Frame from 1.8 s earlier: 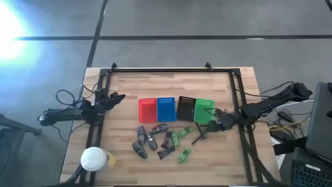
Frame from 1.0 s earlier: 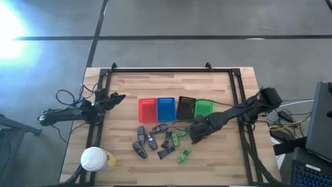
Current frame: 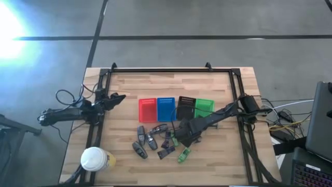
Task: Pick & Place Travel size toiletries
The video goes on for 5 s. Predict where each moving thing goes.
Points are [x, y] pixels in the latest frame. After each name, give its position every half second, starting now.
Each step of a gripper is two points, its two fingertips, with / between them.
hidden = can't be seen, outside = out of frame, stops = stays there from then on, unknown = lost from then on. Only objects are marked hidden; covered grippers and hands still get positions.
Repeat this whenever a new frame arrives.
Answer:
black disposable razor: [195, 134] hidden hidden hidden hidden [195, 136] [199, 129] [203, 118] [206, 110] [204, 113] [203, 114]
robot's right gripper: [191, 135]/[195, 130] [193, 135]/[196, 132] [198, 136]/[197, 129] [201, 136]/[199, 129] [203, 139]/[201, 134] [202, 137]/[202, 136] [207, 129]/[207, 129] [206, 113]/[206, 112] [203, 106]/[203, 106] [203, 111]/[204, 111] [199, 112]/[204, 112]

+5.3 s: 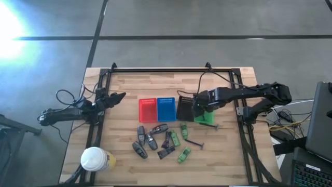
black disposable razor: [209, 126] hidden [209, 126] [209, 127] [208, 128] [208, 130] [208, 129] [208, 129] [207, 126] [203, 111] [199, 112]
robot's right gripper: [201, 112]/[208, 109] [209, 136]/[214, 130] [213, 140]/[217, 133] [216, 134]/[218, 125] [213, 132]/[214, 125] [210, 136]/[211, 130] [211, 134]/[212, 131] [213, 132]/[213, 132] [207, 126]/[207, 126] [203, 115]/[203, 115] [194, 129]/[197, 126]

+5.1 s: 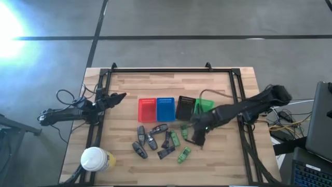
black disposable razor: [195, 143] hidden hidden [197, 135] [201, 112] stops
small green bottle: [184, 155] [184, 155] [184, 155] [184, 155] [184, 155] [184, 155] [184, 155] hidden hidden hidden [188, 111]
robot's left gripper: [125, 94]/[122, 95] [125, 94]/[122, 95] [125, 94]/[122, 95] [125, 94]/[122, 95] [125, 92]/[121, 93] [124, 92]/[120, 92] [129, 105]/[125, 106] [131, 109]/[127, 111] stops
robot's right gripper: [195, 135]/[197, 131] [193, 148]/[195, 140] [195, 145]/[196, 144] [201, 135]/[201, 135] [204, 111]/[204, 111] [197, 111]/[202, 110] [194, 145]/[195, 136] [188, 158]/[182, 149] [188, 158]/[185, 153] [190, 147]/[191, 144] [185, 111]/[188, 111]

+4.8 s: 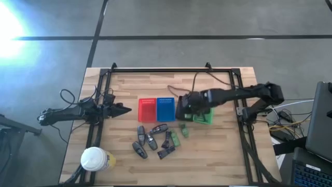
small green bottle: [184, 129] [184, 129] [184, 129] [184, 129] hidden hidden hidden [182, 110] stops
small green bottle: [175, 139] [175, 139] [175, 139] [175, 139] [175, 139] [175, 139] [175, 139] [175, 139] [177, 138] hidden [185, 112]
robot's right gripper: [185, 114]/[188, 114] [185, 110]/[191, 111] [181, 131]/[189, 128] [181, 133]/[187, 130] [183, 131]/[187, 129] [183, 111]/[188, 111] [178, 127]/[187, 123] [172, 141]/[182, 137] [178, 140]/[182, 138] [182, 111]/[187, 111] [184, 111]/[193, 110]

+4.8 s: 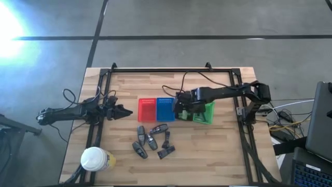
dark gray bottle: [141, 135] [141, 135] [141, 135] [141, 137] [139, 138] [136, 138] [135, 139] [135, 139] [134, 138] [132, 137] [137, 126]
robot's left gripper: [132, 113]/[130, 114] [132, 113]/[133, 114] [134, 127]/[140, 130] [140, 130]/[148, 131] [140, 132]/[147, 133] [140, 130]/[146, 131] [134, 130]/[143, 133] [133, 135]/[142, 137] [135, 134]/[141, 136] [133, 133]/[141, 135] [137, 133]/[143, 135]
robot's right gripper: [180, 112]/[188, 112] [195, 116]/[205, 111] [204, 116]/[214, 110] [211, 115]/[221, 110] [215, 114]/[224, 109] [213, 113]/[221, 109] [211, 113]/[220, 109] stops

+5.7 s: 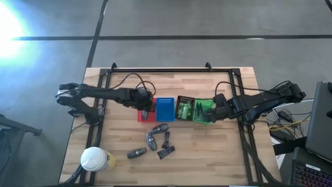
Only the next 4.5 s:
dark gray bottle: [136, 153] [136, 152] hidden hidden hidden hidden hidden hidden [151, 113] [151, 113]
robot's left gripper: [145, 105]/[152, 107] [144, 119]/[147, 129] [137, 147]/[139, 159] [137, 151]/[139, 158] [145, 121]/[150, 123] [152, 107]/[158, 107] [149, 111]/[159, 112] [152, 139]/[147, 153] [157, 141]/[148, 149] [157, 142]/[150, 148]

